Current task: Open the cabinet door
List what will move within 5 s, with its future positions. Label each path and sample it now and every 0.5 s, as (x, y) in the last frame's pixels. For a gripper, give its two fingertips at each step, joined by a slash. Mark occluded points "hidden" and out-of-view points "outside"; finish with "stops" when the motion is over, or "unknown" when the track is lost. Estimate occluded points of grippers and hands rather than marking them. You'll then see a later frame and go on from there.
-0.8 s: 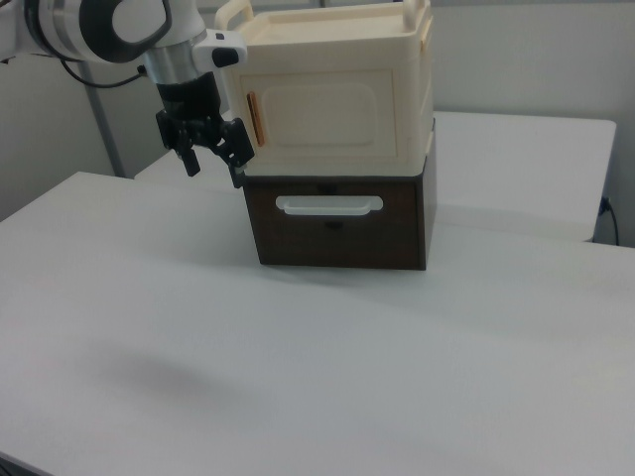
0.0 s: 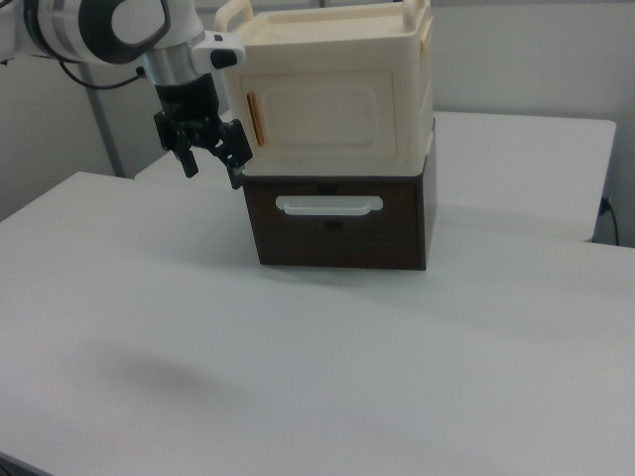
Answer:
gripper: (239, 186)/(196, 176) (239, 186)/(196, 176) (253, 165)/(206, 161) (267, 136)/(223, 137) (271, 117)/(246, 119) (258, 113)/(237, 114) (260, 109)/(240, 110) (266, 101)/(247, 102) (257, 102)/(248, 103) (257, 103)/(248, 103) (249, 120)/(240, 120)

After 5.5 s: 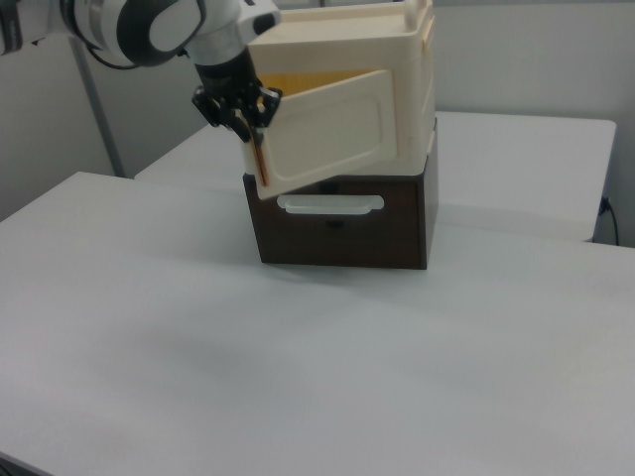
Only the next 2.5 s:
cream cabinet door with copper handle: (324, 133) (365, 143) (402, 146) (416, 145) (412, 146) (407, 147)
gripper: (260, 142)/(250, 141) (352, 195)/(302, 186) (405, 211)/(343, 197) (345, 173)/(293, 157) (248, 162)/(204, 149) (235, 182)/(190, 178)

